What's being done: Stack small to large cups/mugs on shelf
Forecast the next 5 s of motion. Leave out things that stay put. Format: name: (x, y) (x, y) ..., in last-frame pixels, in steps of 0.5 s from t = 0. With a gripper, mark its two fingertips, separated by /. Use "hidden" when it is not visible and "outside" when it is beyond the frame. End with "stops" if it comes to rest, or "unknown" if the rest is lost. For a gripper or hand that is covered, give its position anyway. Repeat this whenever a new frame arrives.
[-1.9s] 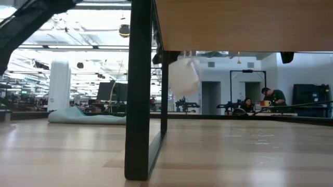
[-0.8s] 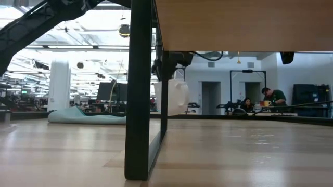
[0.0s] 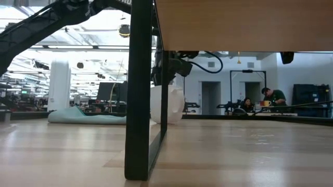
robot's left gripper: (160, 101)/(160, 101) (161, 102)/(163, 102) (161, 102)/(163, 101) (167, 84)/(169, 82) (168, 39)/(172, 36) (155, 18)/(159, 13) (125, 9)/(126, 2) (120, 18)/(121, 11) (122, 26)/(123, 19) stops
robot's right gripper: (252, 45)/(252, 46) (252, 45)/(252, 46) (252, 45)/(252, 46) (252, 45)/(252, 46) (252, 45)/(252, 46) (252, 47)/(252, 48) (247, 40)/(247, 41) (215, 33)/(215, 34) (187, 32)/(187, 32) (175, 43)/(175, 44) (175, 45)/(175, 45)

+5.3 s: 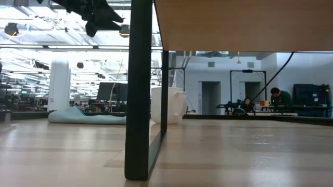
white mug: (168, 105) (168, 105) (168, 105) (168, 105) (168, 105) (168, 105) (171, 105) (177, 101) (189, 88) (212, 64) (227, 48)
robot's left gripper: (121, 28)/(122, 22) (120, 30)/(121, 24) (117, 34)/(118, 29) (116, 37)/(117, 31) (116, 36)/(117, 31) (116, 37)/(117, 31) (116, 37)/(117, 31) (116, 37)/(117, 31) (113, 41)/(114, 35) stops
robot's right gripper: (175, 45)/(175, 46) (165, 60)/(164, 60) (160, 75)/(158, 74) (161, 88)/(158, 86) (163, 94)/(160, 92) (164, 96)/(161, 94) (164, 95)/(163, 95) (172, 96)/(172, 95) (184, 74)/(184, 74) (208, 52)/(208, 52) (233, 27)/(233, 27)

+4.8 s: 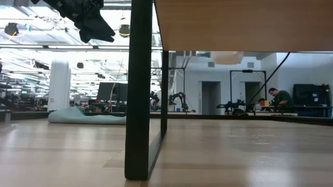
robot's left gripper: (113, 40)/(114, 35) (113, 40)/(114, 35) (113, 40)/(114, 35) (113, 41)/(114, 35) (114, 39)/(116, 33) (116, 41)/(118, 34) (128, 41)/(130, 34) (129, 38)/(130, 31) stops
robot's right gripper: (226, 38)/(226, 38) (245, 4)/(245, 4) outside outside outside outside outside outside outside outside outside

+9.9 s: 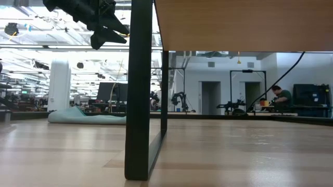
robot's left gripper: (126, 41)/(127, 34) (126, 40)/(127, 33) (129, 36)/(130, 29) (121, 15)/(121, 8) (91, 17)/(91, 11) (85, 39)/(85, 33) (89, 54)/(89, 49) (89, 56)/(89, 50) (92, 57)/(93, 52) (91, 64)/(93, 60) (91, 69)/(93, 66)
robot's right gripper: outside outside outside outside outside/(248, 2) (254, 18)/(254, 18) (258, 28)/(258, 29) (256, 44)/(256, 44) (254, 55)/(254, 55) (254, 60)/(254, 60) (255, 61)/(255, 61)

